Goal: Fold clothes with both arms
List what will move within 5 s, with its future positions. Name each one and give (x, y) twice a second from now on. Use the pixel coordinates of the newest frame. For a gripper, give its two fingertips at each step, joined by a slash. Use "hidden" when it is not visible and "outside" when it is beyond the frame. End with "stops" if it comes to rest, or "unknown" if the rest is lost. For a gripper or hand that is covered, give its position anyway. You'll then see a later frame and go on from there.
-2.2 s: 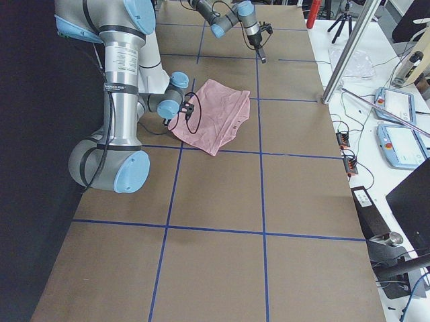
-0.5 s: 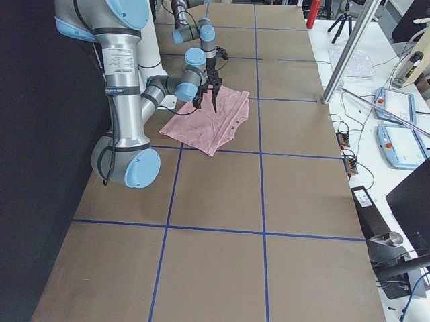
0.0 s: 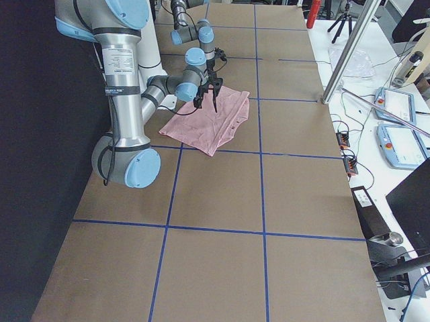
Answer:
pink shirt: (211, 116) (211, 116) (211, 116) (213, 115) (222, 110) (231, 105) (239, 102) (246, 99) stops
robot's left gripper: (207, 77)/(213, 85) (207, 78)/(212, 85) (209, 82)/(210, 83) (211, 81)/(211, 82) (224, 76)/(224, 76) (250, 75)/(250, 75) (270, 72)/(270, 72) (282, 78)/(282, 78) (286, 79)/(286, 79) (282, 74)/(285, 78) (264, 66)/(268, 69)
robot's right gripper: (206, 93)/(200, 108) (207, 93)/(201, 108) (207, 94)/(202, 108) (208, 94)/(202, 108) (209, 94)/(203, 108) (211, 94)/(205, 109) (212, 95)/(206, 109) (213, 97)/(207, 111) (213, 97)/(207, 111) (215, 99)/(209, 113) (217, 96)/(211, 110)

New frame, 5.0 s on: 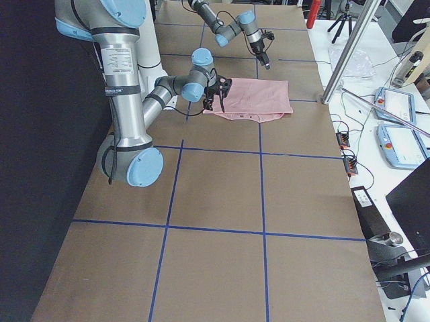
robot's left gripper: (263, 66)/(268, 69) (232, 64)/(237, 69) (212, 71)/(219, 77) (206, 73)/(212, 80) (205, 74)/(211, 81) (207, 77)/(210, 80) (208, 79)/(209, 80) (209, 78)/(209, 78) (210, 77)/(210, 77) stops

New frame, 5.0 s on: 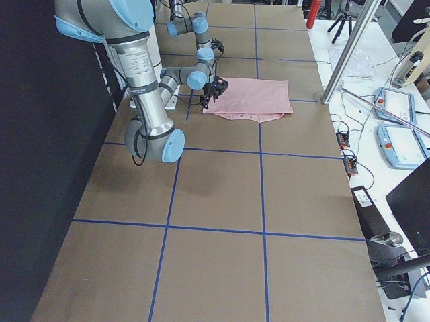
pink shirt: (248, 99) (248, 99) (248, 99) (248, 99) (248, 99) (248, 99) (248, 99) (242, 97) (236, 96) stops
robot's left gripper: (211, 75)/(211, 75) (211, 75)/(211, 75) (211, 75)/(211, 75) (211, 75)/(211, 75) (211, 75)/(211, 75) (211, 75)/(211, 75) (211, 75)/(211, 75) (206, 71)/(206, 71) (193, 67)/(193, 67) (192, 67)/(192, 67) (204, 68)/(204, 69)
robot's right gripper: (216, 101)/(208, 110) (216, 103)/(208, 112) (214, 104)/(206, 113) (213, 105)/(206, 113) (211, 109)/(208, 112) (211, 108)/(210, 110) (212, 107)/(212, 107) (210, 102)/(210, 103) (200, 97)/(199, 97) (200, 97)/(199, 97) (212, 99)/(212, 100)

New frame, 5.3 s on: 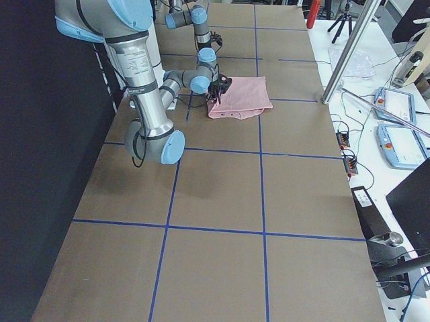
pink shirt: (237, 97) (241, 97) (245, 98) (249, 99) (255, 99) stops
robot's left gripper: (209, 71)/(209, 71) (215, 70)/(215, 70) (220, 68)/(220, 68) (248, 68)/(249, 68) (264, 65)/(267, 67) (265, 57)/(271, 62) (269, 35)/(272, 41) (268, 10)/(266, 18) outside outside outside
robot's right gripper: (216, 100)/(215, 101) (222, 101)/(221, 101) (235, 98)/(234, 99) (262, 98)/(262, 99) (281, 95)/(278, 99) (292, 92)/(287, 104) (293, 111)/(293, 124) (276, 136)/(280, 151) (259, 167)/(264, 188) (249, 181)/(253, 202) (245, 187)/(248, 208)

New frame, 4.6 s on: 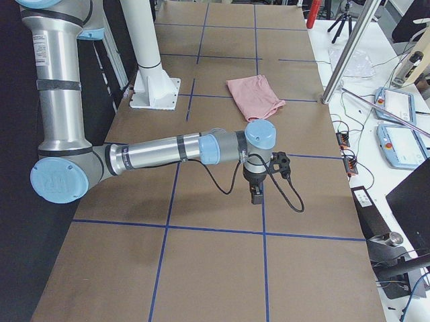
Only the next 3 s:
robot's right gripper: (248, 182)/(252, 204) (244, 188)/(247, 210) (239, 198)/(239, 221) (231, 209)/(230, 234) stops

